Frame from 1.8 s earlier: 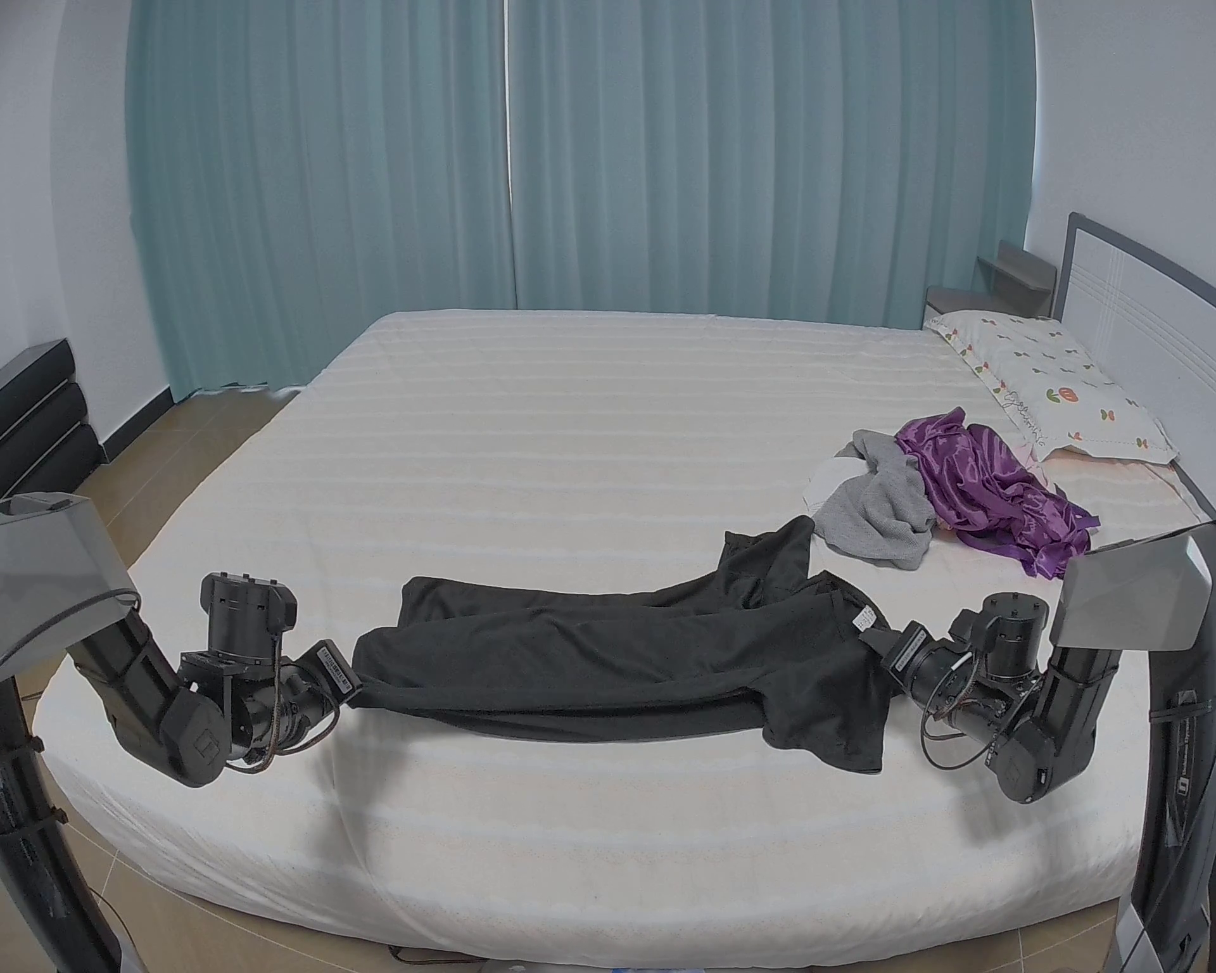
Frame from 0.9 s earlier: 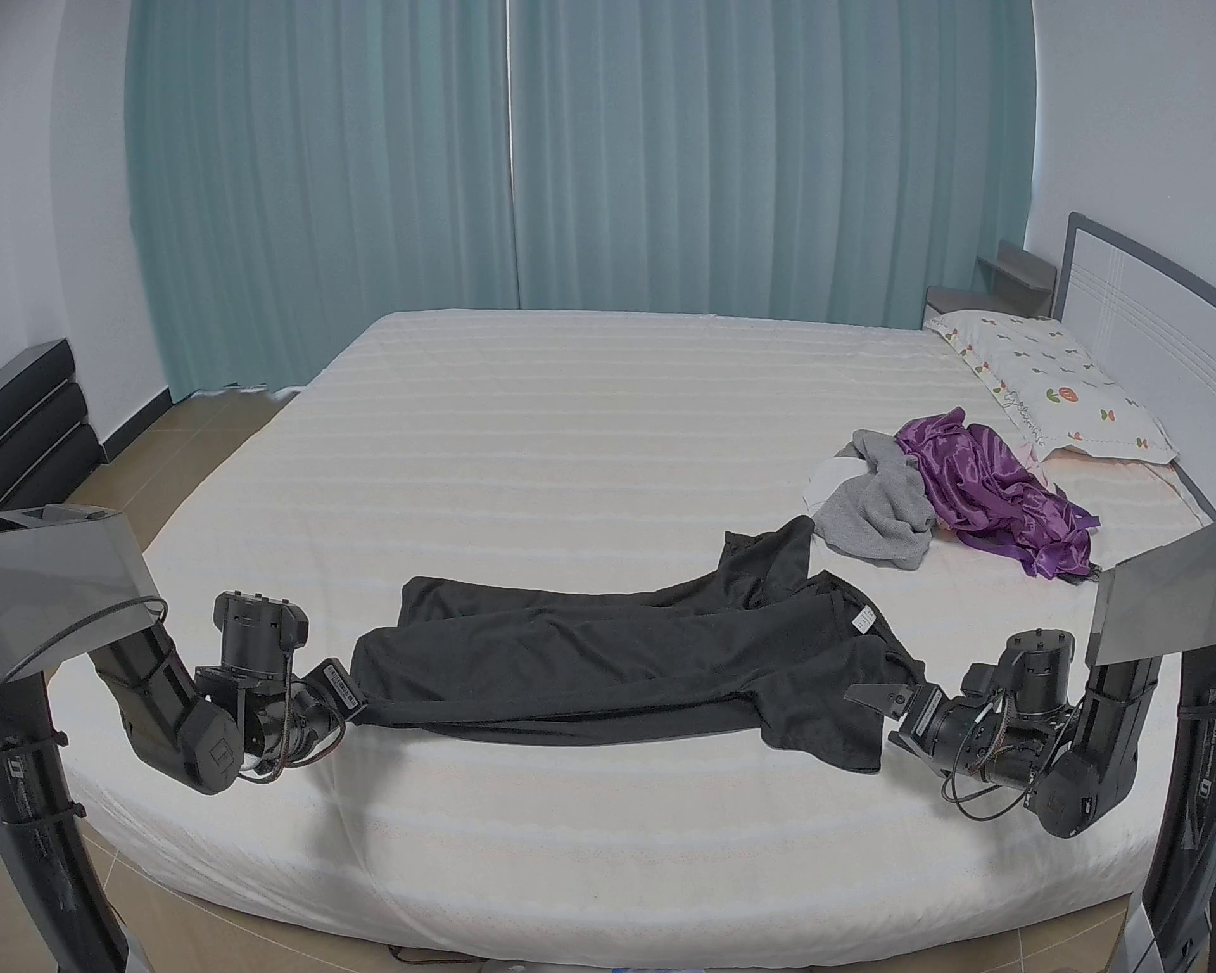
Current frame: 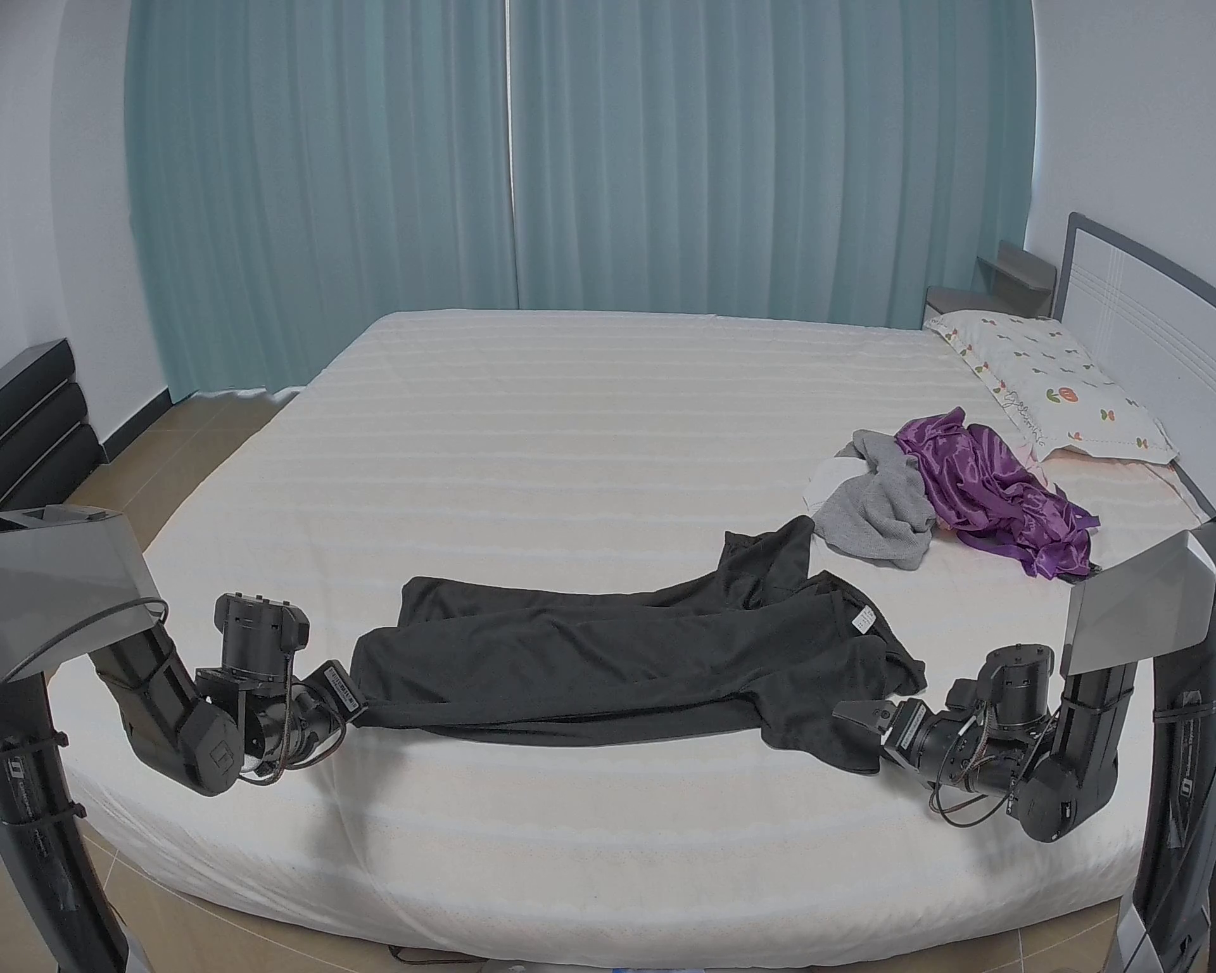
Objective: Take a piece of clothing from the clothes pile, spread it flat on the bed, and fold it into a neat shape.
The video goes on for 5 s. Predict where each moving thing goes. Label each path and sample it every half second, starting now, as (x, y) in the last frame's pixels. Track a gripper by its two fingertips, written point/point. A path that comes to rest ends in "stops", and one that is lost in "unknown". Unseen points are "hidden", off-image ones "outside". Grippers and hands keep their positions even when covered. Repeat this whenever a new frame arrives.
black T-shirt: (657, 659) (661, 668) (664, 676) (667, 684) (665, 705) (659, 732) (653, 738) stops
robot's left gripper: (344, 703)/(347, 700) (344, 704)/(348, 701) (342, 704)/(346, 701) (323, 710)/(328, 707) (310, 760)/(315, 758) (312, 828)/(317, 828) (309, 843)/(347, 838) (302, 760)/(383, 728) (333, 747)/(406, 701) (336, 753)/(409, 707) (336, 757)/(410, 713)
robot's right gripper: (839, 710)/(882, 751) (838, 729)/(857, 746) (875, 740)/(878, 742) (924, 768)/(926, 770) (937, 837)/(940, 838) (947, 881)/(950, 881) (929, 884)/(943, 883) (904, 806)/(964, 808) (903, 791)/(960, 799) (896, 801)/(954, 814) (897, 809)/(943, 819)

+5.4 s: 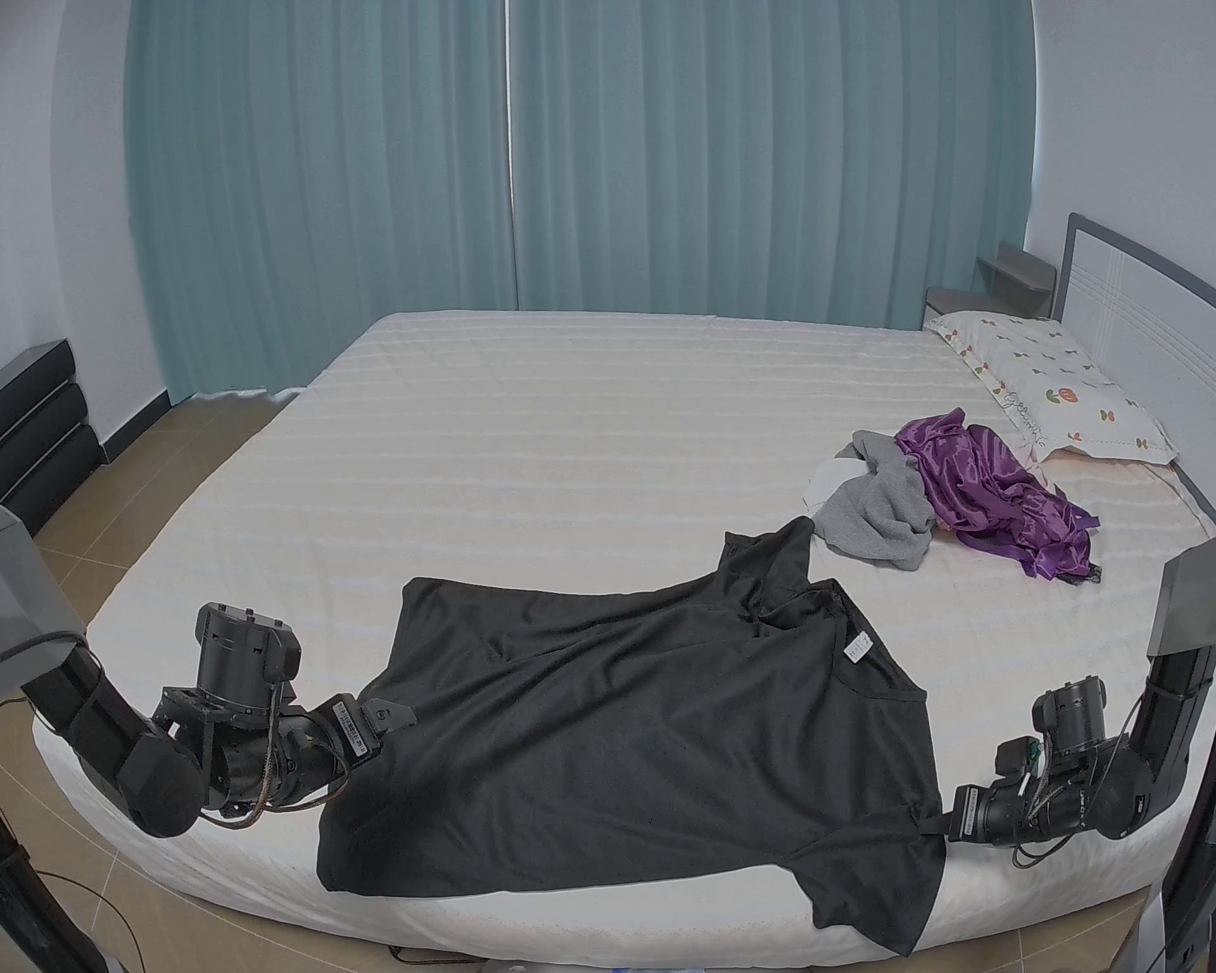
black T-shirt: (652, 741) (663, 749) (665, 751) (665, 751) (682, 753) (695, 754) (695, 754) (695, 754) (693, 749) (689, 742) (689, 738)
robot's left gripper: (334, 760)/(409, 716) (334, 765)/(409, 722) (334, 763)/(409, 720) (336, 759)/(410, 715) (338, 758)/(411, 711) (369, 679)/(437, 624) (415, 606)/(473, 555) (410, 611)/(462, 563) (435, 582)/(439, 579) (413, 548)/(416, 545) (407, 542)/(410, 539)
robot's right gripper: (922, 828)/(926, 828) (961, 845)/(965, 845) (949, 857)/(987, 852) (944, 784)/(1001, 794) (952, 744)/(1005, 762) (957, 720)/(1005, 747) (952, 723)/(1000, 751) (943, 729)/(992, 757) (936, 708)/(982, 741) (864, 602)/(917, 640) (758, 603)/(815, 645)

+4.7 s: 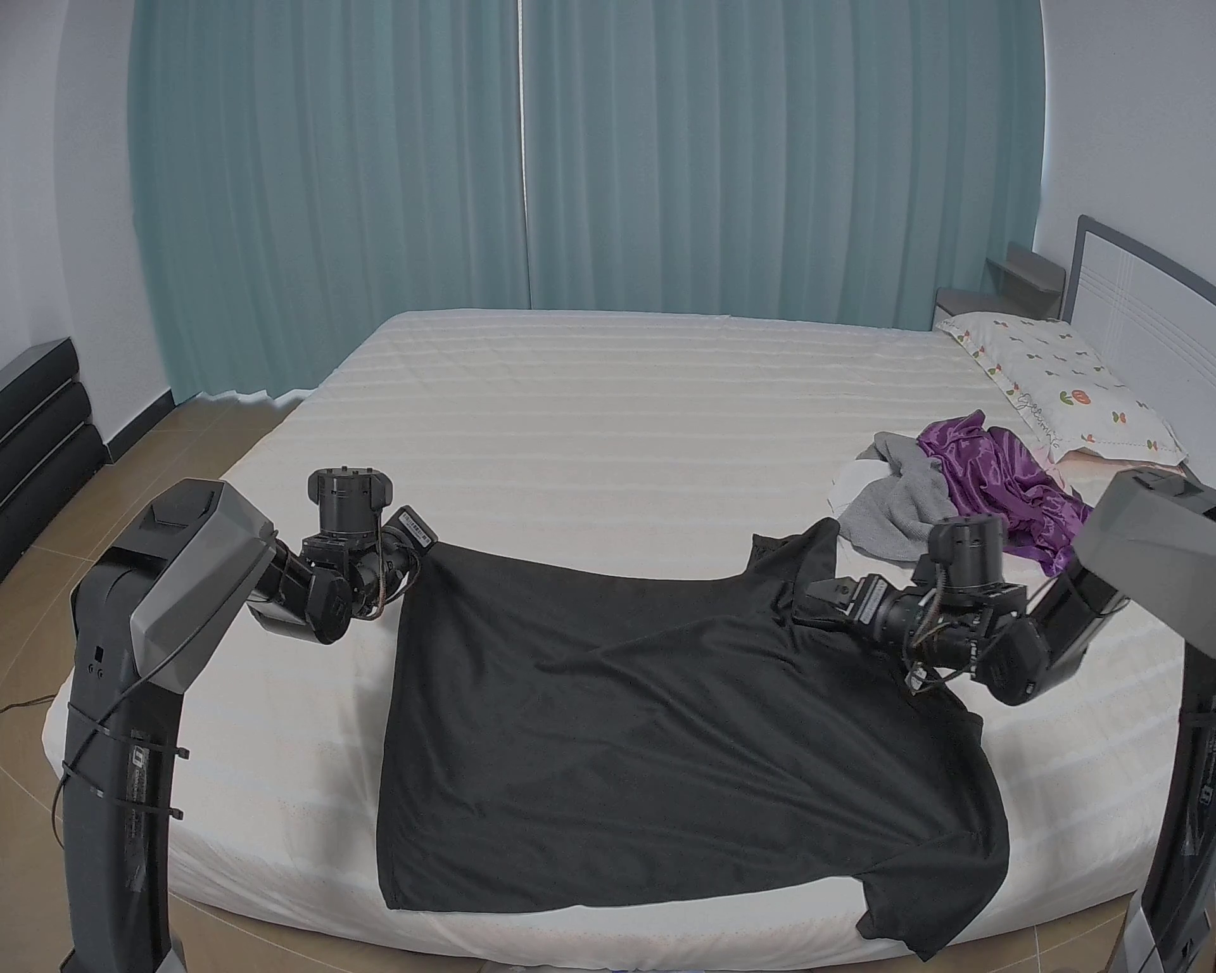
black T-shirt: (688, 739) (689, 738) (691, 736) (692, 735) (692, 734) (684, 701) (684, 704) (687, 711) (688, 713) (688, 711) (686, 685)
robot's left gripper: (410, 541)/(413, 538) (405, 542)/(408, 540) (404, 543)/(407, 540) (401, 540)/(404, 537) (401, 536)/(404, 533) (382, 490)/(385, 487) (392, 515)/(395, 513) (382, 563)/(435, 519) (361, 591)/(418, 543) (346, 681)/(403, 621) (352, 775)/(405, 709)
robot's right gripper: (813, 594)/(869, 635) (768, 585)/(823, 627) (865, 543)/(910, 589) (845, 541)/(895, 573) (864, 549)/(867, 551) (891, 512)/(894, 514) (894, 502)/(897, 505) (859, 514)/(907, 551) (882, 534)/(928, 575) (904, 638)/(950, 681) (918, 698)/(961, 739)

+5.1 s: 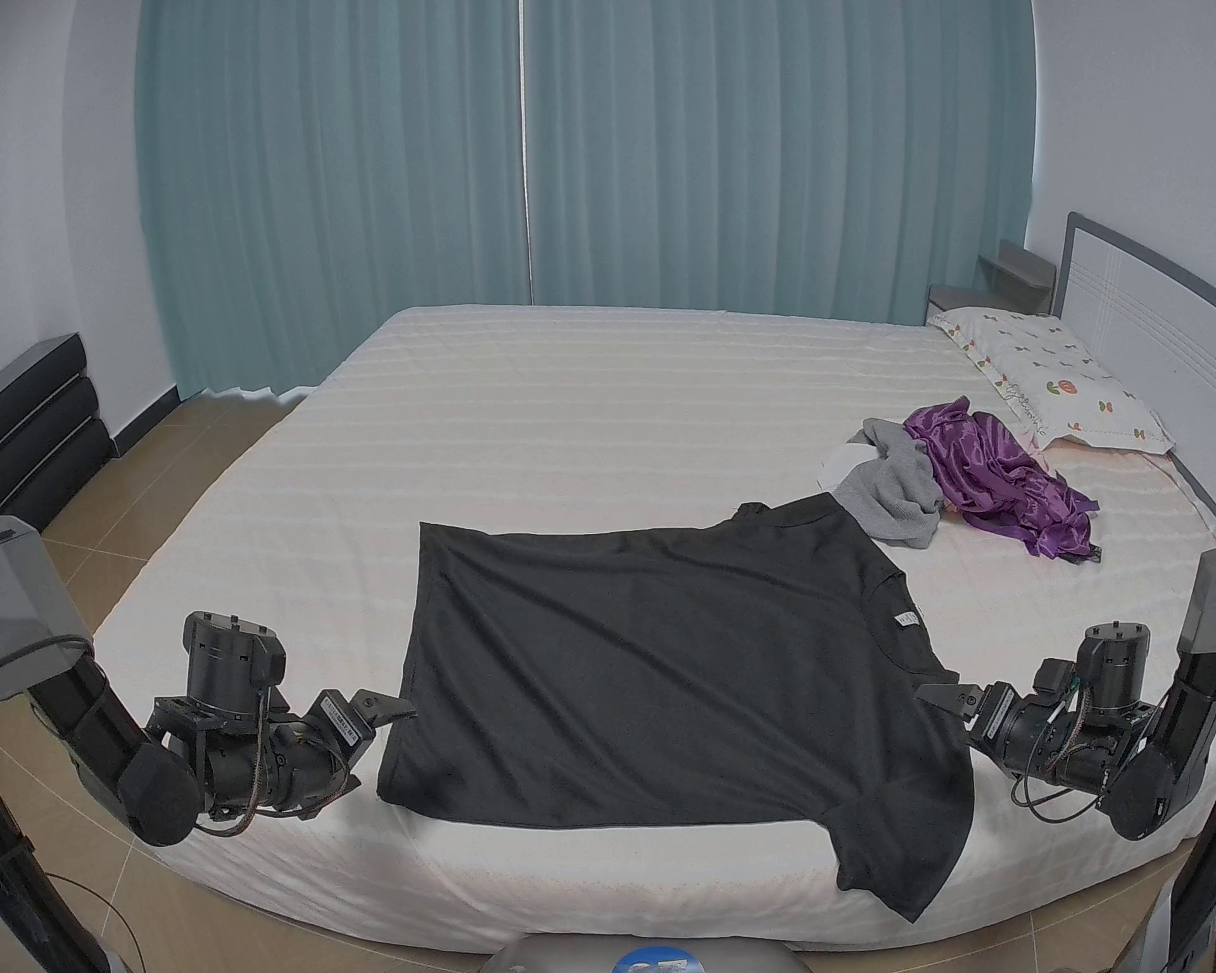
black T-shirt: (686, 678) (669, 680) (659, 681) (659, 682) (658, 683) (654, 685) stops
robot's left gripper: (357, 777)/(410, 709) (362, 786)/(419, 722) (339, 817)/(402, 762) (342, 805)/(402, 752) (353, 786)/(366, 774) (331, 802)/(335, 800) (321, 808)/(325, 806) (313, 813)/(317, 811) (314, 812)/(318, 810) (322, 816)/(326, 814) (323, 818)/(327, 816)
robot's right gripper: (921, 694)/(963, 736) (909, 719)/(952, 758) (907, 723)/(951, 761) (906, 726)/(949, 764) (905, 728)/(948, 766) (911, 734)/(958, 768) (912, 759)/(963, 786) (907, 738)/(953, 772) (942, 727)/(944, 729) (932, 703)/(934, 705) (911, 715)/(951, 749)

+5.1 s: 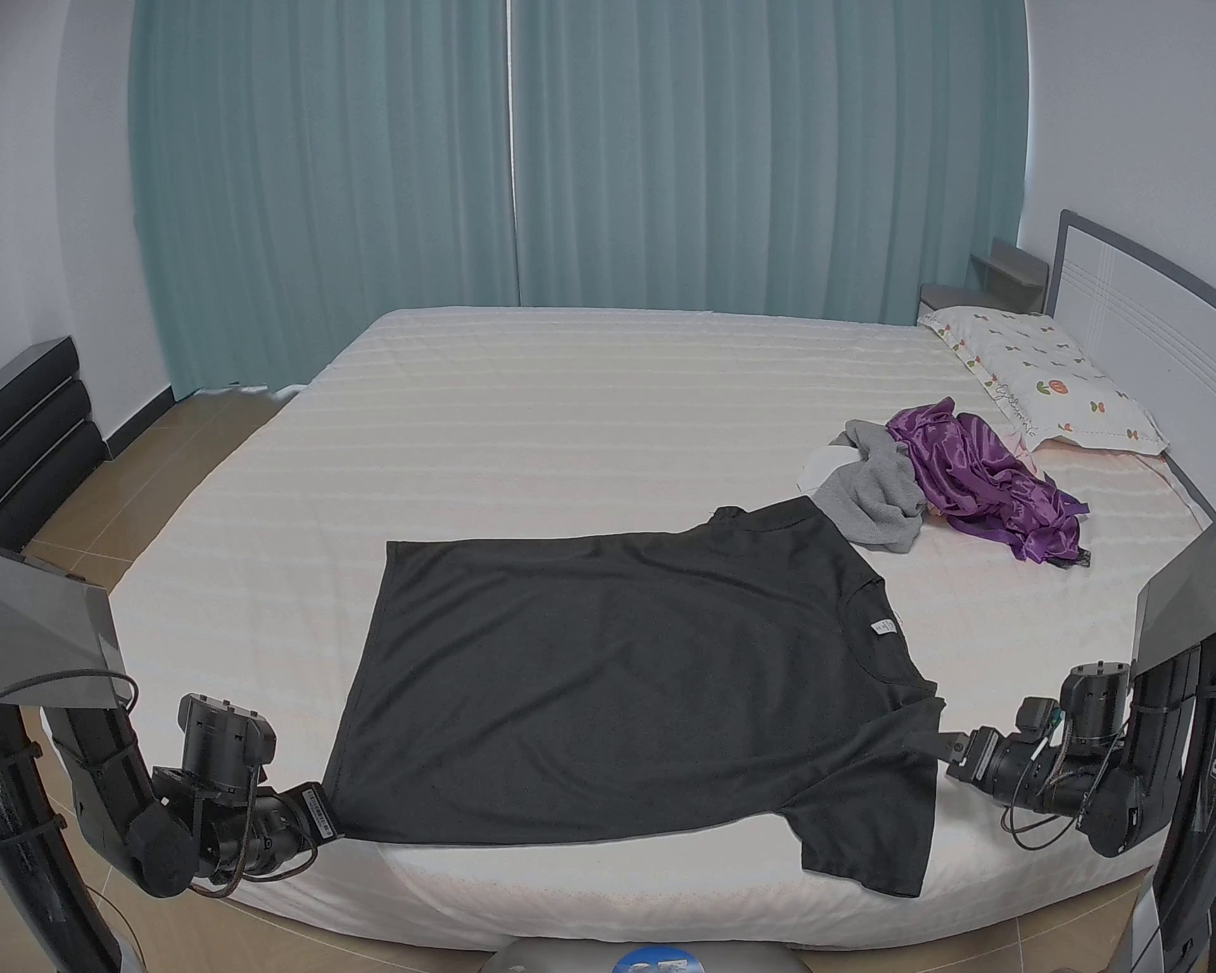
black T-shirt: (646, 686) (646, 686) (646, 686) (647, 689) (649, 697) (653, 715) (656, 733) (656, 747) (654, 760) (654, 753) (650, 722)
robot's left gripper: (323, 818)/(327, 816) (323, 817)/(327, 816) (322, 817)/(326, 815) (320, 819)/(325, 817) (311, 821)/(315, 820) (305, 841)/(310, 840) (293, 866)/(298, 866) (282, 877)/(287, 878) (272, 894)/(277, 894) (270, 870)/(275, 870) (284, 775)/(289, 775)
robot's right gripper: (909, 739)/(951, 768) (889, 783)/(933, 809) (904, 793)/(923, 804) (925, 800)/(927, 801) (954, 827)/(957, 828) (984, 846)/(987, 846) (992, 863)/(995, 863) (1003, 871)/(1006, 871) (1006, 882)/(1008, 882) (1013, 860)/(1016, 860) (1002, 776)/(1005, 776)

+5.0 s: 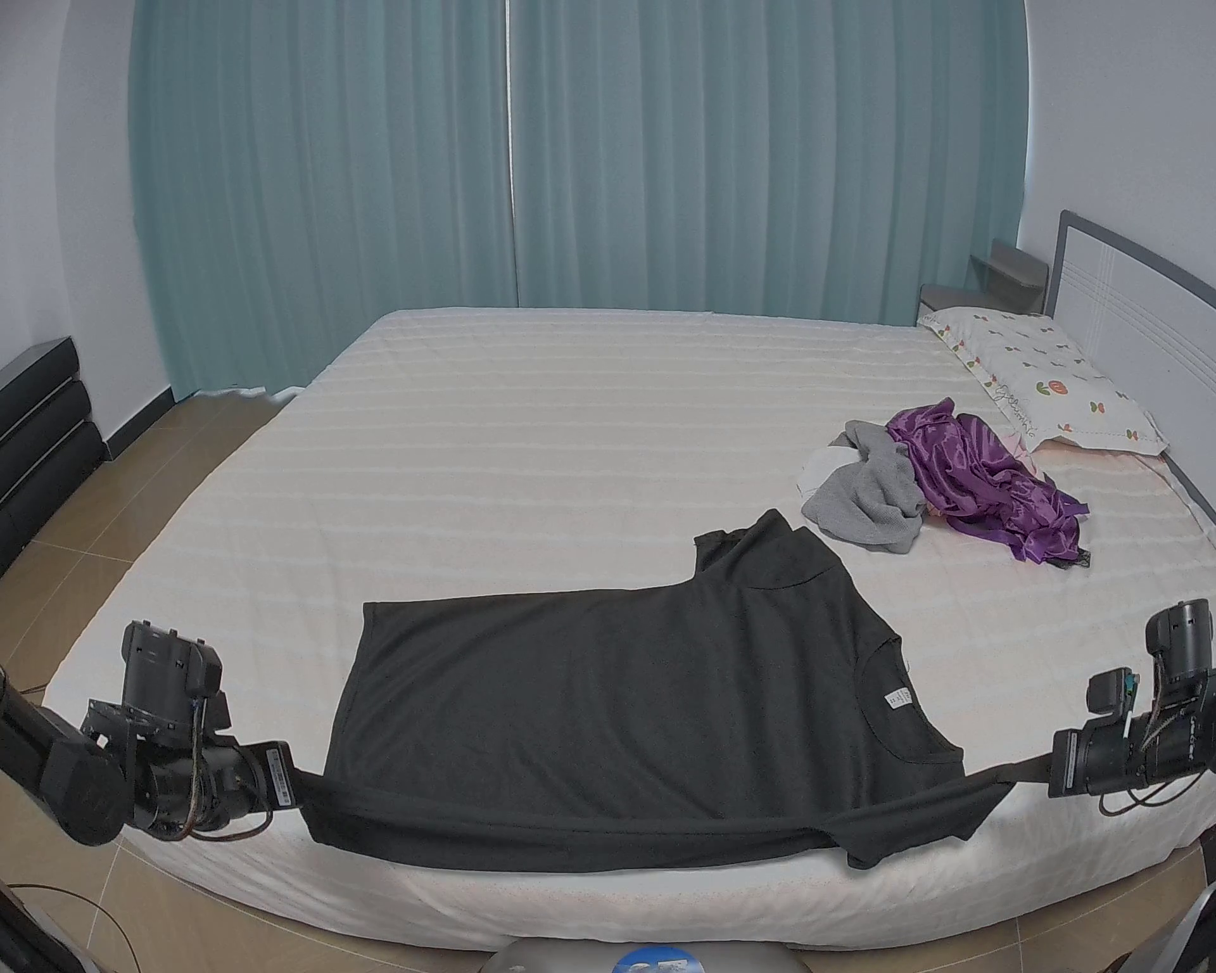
black T-shirt: (650, 722) (646, 715) (646, 715) (645, 715) (644, 715) (644, 718) (643, 736) (640, 756) stops
robot's left gripper: (284, 775)/(289, 775) (287, 751)/(292, 750) (299, 754)/(304, 753) (321, 748)/(326, 747) (321, 748)/(351, 742) (288, 747)/(367, 719) (293, 753)/(363, 704) (293, 754)/(361, 704) (312, 671)/(370, 614) (344, 625)/(396, 578) (344, 640)/(395, 596)
robot's right gripper: (1002, 776)/(1005, 776) (981, 731)/(984, 732) (967, 716)/(970, 717) (942, 705)/(945, 706) (925, 703)/(936, 706) (910, 705)/(961, 727) (926, 690)/(965, 727) (922, 717)/(961, 756) (921, 721)/(960, 760) (917, 724)/(957, 764) (910, 727)/(950, 765)

